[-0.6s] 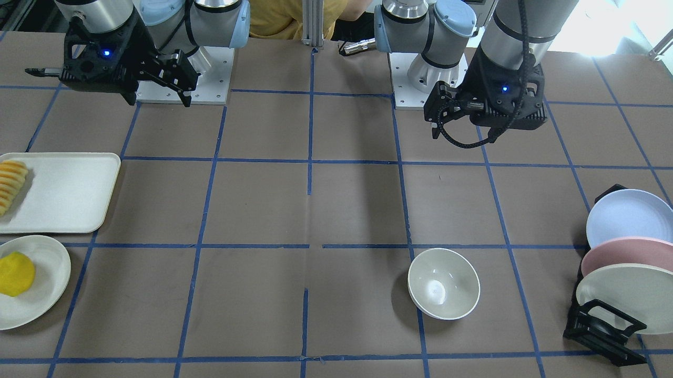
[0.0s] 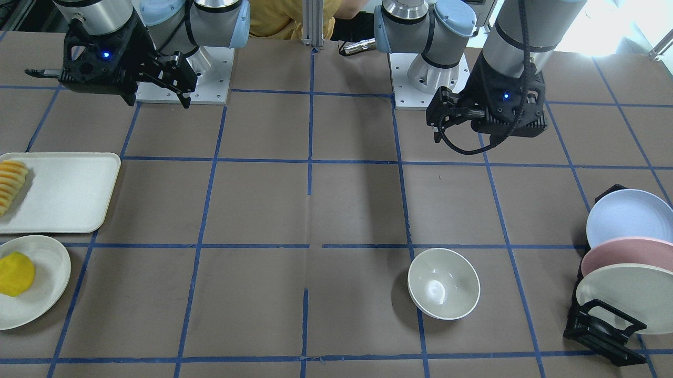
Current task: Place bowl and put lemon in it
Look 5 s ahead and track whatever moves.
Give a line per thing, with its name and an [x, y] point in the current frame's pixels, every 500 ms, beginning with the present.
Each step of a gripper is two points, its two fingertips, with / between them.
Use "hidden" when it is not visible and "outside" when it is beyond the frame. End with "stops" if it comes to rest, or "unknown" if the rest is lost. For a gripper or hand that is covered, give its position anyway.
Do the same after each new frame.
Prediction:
white bowl: [444, 283] [444, 283] [444, 283] [439, 281] [416, 272] [394, 262] [362, 254] [328, 246] [312, 243] stops
yellow lemon: [15, 274] [15, 274] [15, 274] [15, 274] [15, 274] [15, 274] [18, 266] [23, 256] [72, 241] [162, 222] [221, 227]
robot's left gripper: [489, 145]/[438, 141] [509, 226]/[462, 222] [496, 279]/[455, 277] [483, 289]/[447, 287] [466, 289]/[462, 289] [437, 274]/[437, 274] [363, 245]/[363, 245] [344, 246]/[344, 246] [350, 245]/[338, 246] [437, 213]/[394, 209] [482, 149]/[431, 143]
robot's right gripper: [186, 103]/[135, 100] [151, 137]/[101, 129] [80, 216]/[30, 208] [40, 252]/outside [36, 265]/outside [35, 264]/outside [33, 267]/outside [29, 255]/outside [75, 234]/[42, 233] [181, 217]/[149, 215] [273, 221]/[243, 219]

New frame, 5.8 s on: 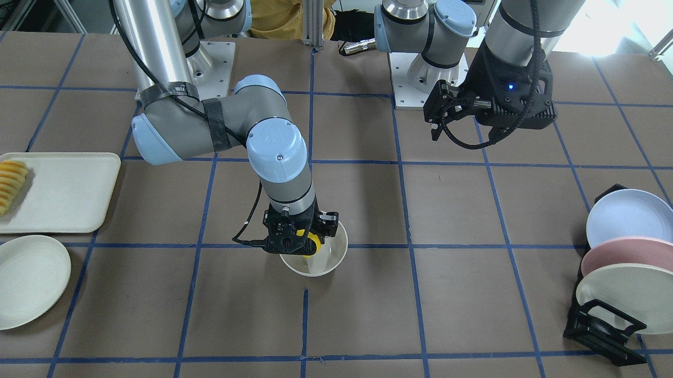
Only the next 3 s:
robot's right gripper: [320, 240]/[293, 238] [322, 253]/[296, 251] [324, 250]/[287, 248] [285, 220]/[240, 215] [202, 170]/[152, 161] [181, 142]/[130, 133] [180, 133]/[128, 126]

